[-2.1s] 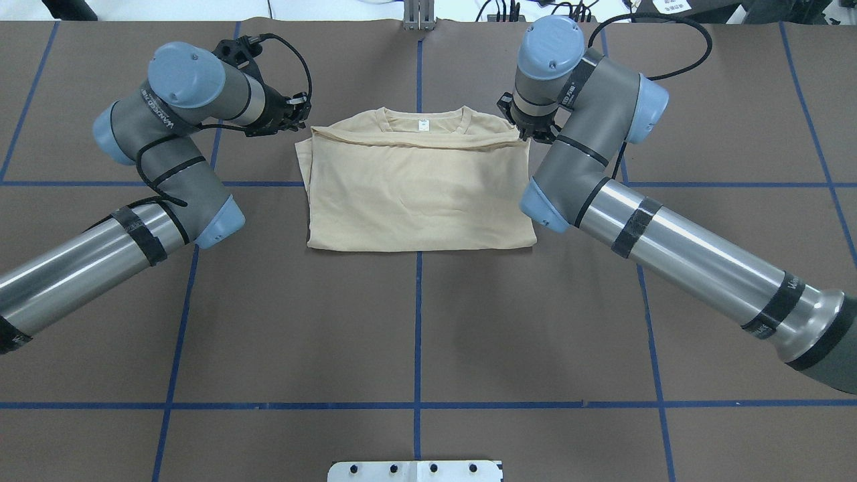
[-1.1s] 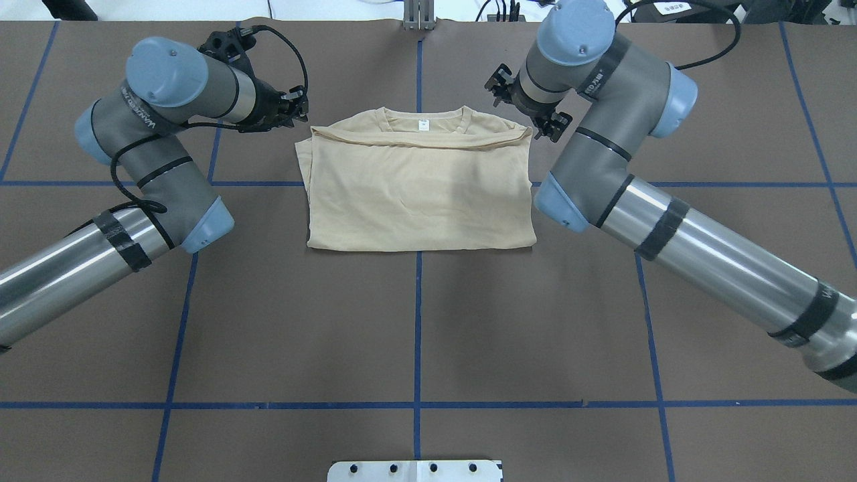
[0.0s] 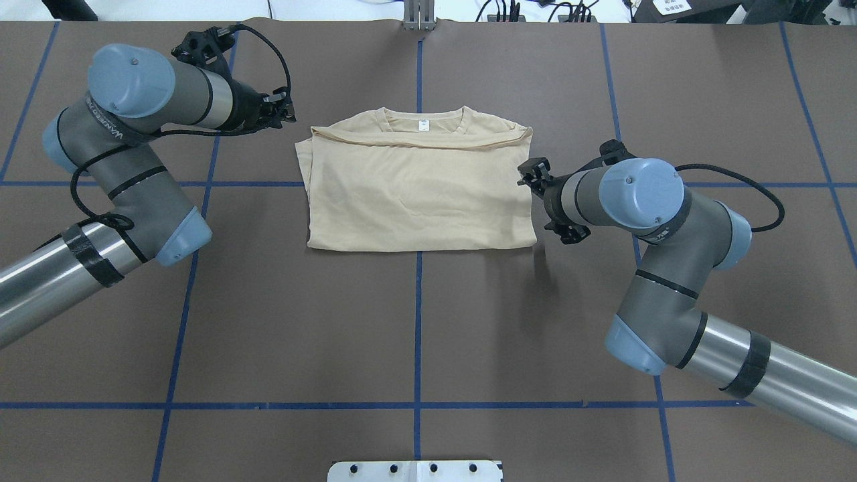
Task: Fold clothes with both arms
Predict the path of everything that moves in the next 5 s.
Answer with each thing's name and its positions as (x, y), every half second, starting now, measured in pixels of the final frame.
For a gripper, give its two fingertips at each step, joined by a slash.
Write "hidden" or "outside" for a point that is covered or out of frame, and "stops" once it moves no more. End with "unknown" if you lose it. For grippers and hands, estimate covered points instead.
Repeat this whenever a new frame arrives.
cream T-shirt: (418, 182) (418, 182) (418, 182) (418, 182) (418, 182) (428, 203) (444, 237) (460, 273) (470, 317) stops
robot's left gripper: (282, 123)/(294, 118) (278, 126)/(291, 120) (278, 128)/(290, 122) (278, 129)/(290, 123) (278, 129)/(291, 124) (278, 128)/(291, 123) (282, 126)/(295, 121) (294, 120)/(306, 114) (318, 135)/(330, 127) (311, 202)/(327, 193) (319, 263)/(342, 254)
robot's right gripper: (524, 182)/(549, 222) (512, 203)/(537, 242) (512, 205)/(537, 245) (515, 210)/(540, 248) (517, 216)/(538, 247) (527, 231)/(528, 234) (532, 267)/(532, 268) (529, 398)/(530, 399) (523, 469)/outside (522, 359)/(563, 411) (534, 241)/(570, 292)

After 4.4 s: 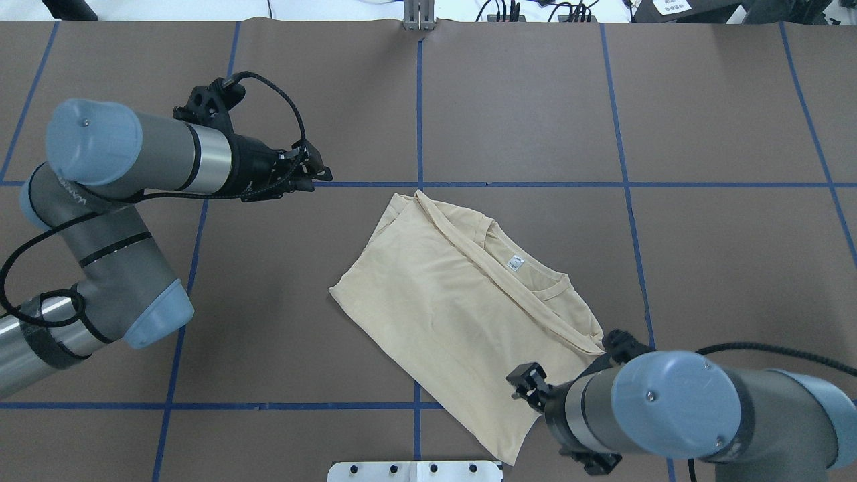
cream T-shirt: (470, 317) (470, 317) (470, 317) (470, 317) (470, 317) (470, 317) (470, 317) (470, 317) (446, 307) (393, 265) (366, 229)
robot's left gripper: (315, 185)/(330, 176) (315, 252)/(338, 243) (323, 281)/(347, 272) (326, 284)/(347, 277) (325, 285)/(346, 278) (326, 286)/(345, 279) (329, 285)/(343, 280) (336, 283)/(336, 283) (316, 238)/(316, 238) (313, 148)/(313, 148) (302, 101)/(304, 101)
robot's right gripper: (519, 398)/(561, 447) (535, 257)/(570, 310) (533, 222)/(568, 272) (535, 222)/(569, 270) (535, 222)/(569, 271) (535, 223)/(569, 271) (535, 224)/(569, 271) (535, 224)/(569, 271) (535, 224)/(570, 271) (535, 225)/(569, 271) (510, 227)/(544, 272)

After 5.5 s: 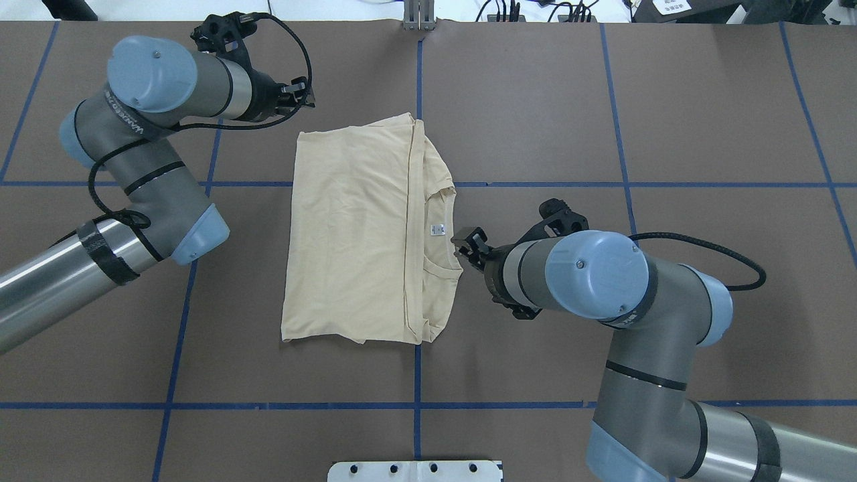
robot's left gripper: (289, 108)/(312, 101) (241, 138)/(262, 135) (216, 152)/(237, 151) (213, 156)/(235, 155) (215, 157)/(236, 155) (216, 157)/(237, 155) (218, 156)/(240, 154) stops
robot's right gripper: (461, 252)/(497, 294) (422, 292)/(474, 312) (405, 326)/(456, 313) (401, 335)/(427, 326) (403, 341)/(424, 332) (423, 327)/(424, 327) (453, 343)/(455, 343) (450, 332)/(452, 332) (419, 312)/(462, 318) (422, 298)/(463, 329) (422, 308)/(457, 342)

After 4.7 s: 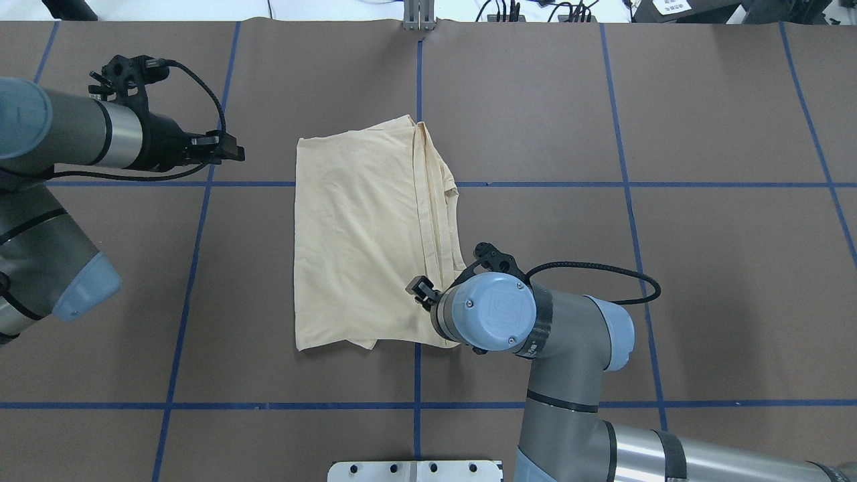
robot's left gripper: (222, 158)/(244, 154) (224, 158)/(245, 155) (224, 158)/(246, 155) (224, 158)/(246, 155) (225, 159)/(247, 154) (261, 197)/(283, 183) (294, 304)/(315, 283) (294, 349)/(315, 328) (297, 365)/(319, 344) (301, 368)/(319, 352) (304, 367)/(319, 353)
robot's right gripper: (422, 300)/(460, 334) (421, 309)/(457, 344) (424, 313)/(452, 341) (432, 322)/(442, 333) (431, 325)/(434, 328) (433, 324)/(436, 326) (440, 329)/(442, 332) stops

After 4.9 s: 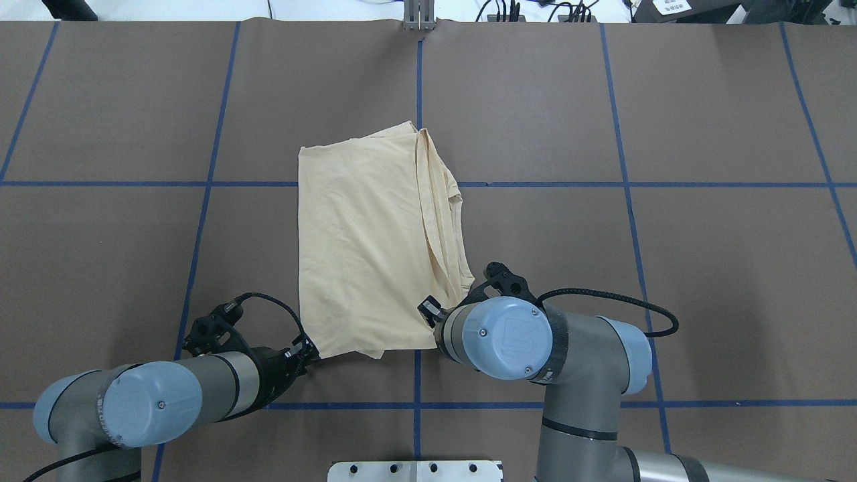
robot's left gripper: (304, 367)/(319, 353) (311, 360)/(311, 360) (325, 369)/(325, 368) (317, 349)/(317, 349) (291, 250)/(291, 250) (311, 198)/(311, 198) (296, 157)/(298, 155) (270, 155)/(301, 131) (211, 117)/(255, 104) outside/(22, 65) outside
robot's right gripper: (440, 332)/(442, 335) (440, 332)/(442, 334) (445, 353)/(447, 356) (463, 342)/(465, 345) (449, 253)/(451, 256) (435, 211)/(437, 214) (429, 167)/(441, 178) (434, 101)/(471, 128) (556, 75)/(599, 96) (800, 65)/(849, 73) outside

